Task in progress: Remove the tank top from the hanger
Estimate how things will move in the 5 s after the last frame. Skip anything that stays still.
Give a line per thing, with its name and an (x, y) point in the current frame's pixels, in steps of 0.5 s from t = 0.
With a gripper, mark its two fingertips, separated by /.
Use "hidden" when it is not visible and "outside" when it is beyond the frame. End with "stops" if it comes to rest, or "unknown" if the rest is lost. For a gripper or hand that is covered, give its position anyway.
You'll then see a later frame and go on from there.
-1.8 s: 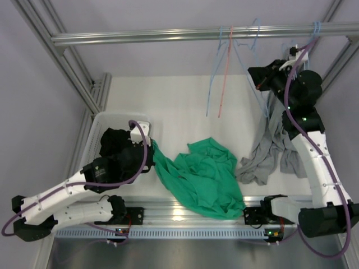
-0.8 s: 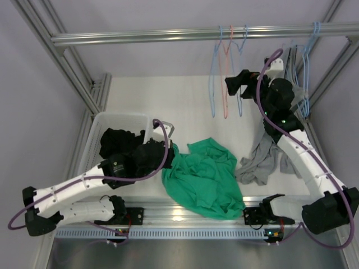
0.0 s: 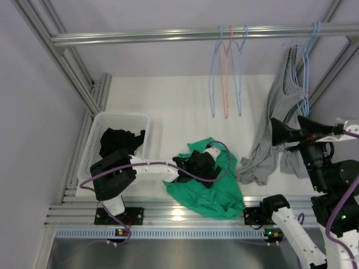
green tank top: (206, 179) (192, 175) (141, 139) (113, 132) (117, 145) (119, 149) (117, 147) stops
robot's left gripper: (197, 170)/(212, 181) (188, 165)/(189, 166) (147, 116)/(148, 116) (105, 121)/(106, 120) (120, 145)/(120, 144) (111, 150)/(124, 138) (101, 125)/(120, 117) (119, 144)/(138, 143) stops
robot's right gripper: (274, 117)/(299, 115) (276, 124)/(301, 119) (279, 125)/(305, 120) (281, 126)/(307, 120) (275, 124)/(300, 119) (263, 116)/(287, 111) (273, 70)/(301, 69) (286, 65)/(305, 65) (293, 67)/(309, 68) (290, 71)/(299, 71) (290, 69)/(290, 69)

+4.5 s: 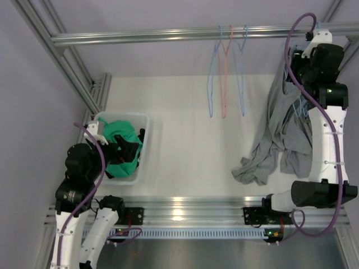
gray tank top: (271, 132) (270, 128) (269, 124) (268, 124) (272, 136) (271, 149) (267, 158) (260, 160) (255, 158) (247, 154) (229, 142)
blue wire hanger: (298, 70) (296, 68) (293, 67) (291, 77) (301, 113) (300, 135) (293, 146) (284, 143) (275, 137) (266, 137) (251, 134)
robot's left gripper: (119, 144)/(138, 143) (120, 144)/(138, 144) (120, 145)/(139, 144) (122, 144)/(140, 143) (170, 116)/(185, 124) (251, 94)/(264, 119) (272, 103)/(272, 103) (248, 103)/(249, 105) (237, 105)/(237, 106) (216, 93)/(216, 93) (191, 85)/(191, 85)
robot's right gripper: (290, 71)/(299, 71) (290, 69)/(290, 69) (287, 60)/(288, 60) (290, 68)/(290, 68) (303, 114)/(303, 114) (320, 164)/(320, 164) (303, 159)/(303, 158) (288, 142)/(288, 142) (280, 142)/(280, 141) (273, 143)/(274, 143) (264, 155)/(265, 155)

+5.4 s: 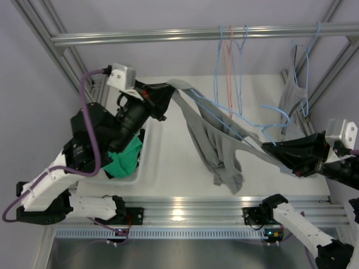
gray tank top: (219, 139) (201, 147) (208, 148) (202, 144) (203, 159) (205, 179) stops
blue wire hanger: (247, 128) (229, 121) (234, 120) (237, 120) (240, 102) (244, 80) (302, 97) (276, 111) (267, 89) (262, 66) (242, 71)
robot's left gripper: (173, 83)/(173, 83) (173, 90)/(174, 91) (176, 92)/(176, 92) (158, 88)/(158, 88) (179, 93)/(179, 93) (205, 159)/(205, 159) (191, 158)/(191, 158) (187, 156)/(187, 156) stops
robot's right gripper: (263, 144)/(263, 144) (250, 135)/(250, 135) (256, 131)/(256, 131) (256, 129)/(257, 129) (259, 136)/(259, 136) (249, 108)/(249, 108) (297, 118)/(298, 118) (272, 120)/(272, 120) (271, 73)/(271, 73) (265, 62)/(265, 62) (243, 72)/(243, 72)

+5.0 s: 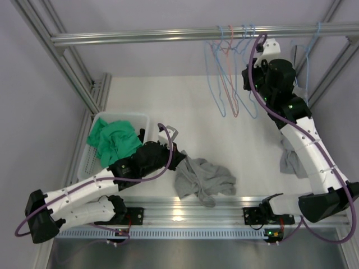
gray tank top: (204, 180) (204, 180) (205, 181) (191, 171) (160, 146) (129, 121) (117, 125) (122, 150) stops
blue wire hanger: (233, 71) (228, 71) (229, 71) (229, 72) (230, 72) (231, 72) (230, 72) stops
blue wire hanger: (240, 72) (233, 72) stops
robot's left gripper: (184, 156)/(184, 156) (185, 156)/(185, 156) (193, 162)/(193, 163) (198, 172)/(212, 184) (200, 171)/(203, 172) (147, 114)/(151, 114) (113, 132)/(116, 130) (105, 152)/(118, 140) (103, 129)/(122, 120) (114, 132)/(133, 129) (115, 133)/(135, 131)
robot's right gripper: (242, 72)/(242, 72) (232, 72)/(232, 72) (228, 88)/(250, 85) (271, 105)/(298, 106) (270, 117)/(296, 114) (274, 119)/(301, 116) (272, 117)/(300, 114) (263, 104)/(291, 100) (280, 69)/(311, 68) (298, 69)/(315, 71) (300, 73)/(300, 73)

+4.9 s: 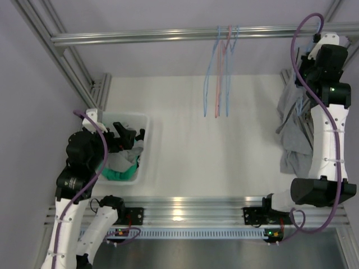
gray tank top: (295, 126) (288, 123) (284, 121) (278, 129) (269, 136) (279, 145) (266, 156) (264, 155) (259, 154) (241, 152) (228, 167)
blue wire hanger: (302, 69) (292, 70) (296, 72) (298, 96) (291, 104) (307, 125) (291, 134) (287, 134) (280, 134) (274, 127) (250, 100)
robot's left gripper: (115, 133)/(135, 131) (115, 133)/(135, 131) (130, 134)/(148, 136) (144, 115)/(161, 122) (118, 126)/(139, 125) (175, 113)/(185, 128) (238, 94)/(253, 113) (252, 94)/(257, 99) (237, 91)/(237, 91) (197, 79)/(197, 79) (202, 116)/(202, 116)
robot's right gripper: (301, 74)/(301, 74) (292, 69)/(292, 69) (290, 70)/(291, 70) (298, 103)/(299, 103) (293, 109)/(293, 109) (310, 137)/(311, 137) (296, 146)/(296, 145) (293, 147)/(294, 147) (290, 145)/(290, 145) (286, 157)/(286, 157) (267, 145)/(267, 145)

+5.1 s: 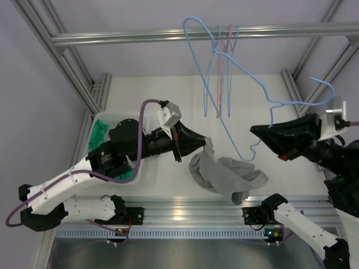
gray tank top: (225, 174) (216, 180) (214, 180) (215, 182) (215, 182) (216, 182) (217, 183) (218, 183) (222, 181) (213, 171) (188, 158)
blue wire hanger: (226, 72) (229, 72) (229, 72) (227, 72) (230, 72) stops
blue wire hanger: (241, 90) (296, 94) (280, 110) (267, 73) (260, 63) (251, 67) (243, 71) stops
robot's left gripper: (209, 140)/(209, 140) (180, 152)/(180, 152) (169, 145)/(169, 145) (180, 153)/(180, 153) (183, 156)/(183, 156) (190, 157)/(190, 157) (196, 159)/(196, 159) (201, 168)/(214, 182) (206, 173)/(220, 188) (209, 173)/(209, 173) (163, 140)/(164, 140)
robot's right gripper: (252, 127)/(252, 127) (293, 106)/(293, 106) (277, 114)/(277, 114) (266, 67)/(266, 66) (256, 67)/(256, 67) (245, 75)/(245, 75) (239, 75)/(241, 75) (267, 98)/(294, 102) (287, 115)/(315, 118) (293, 125)/(322, 124) (296, 128)/(326, 126)

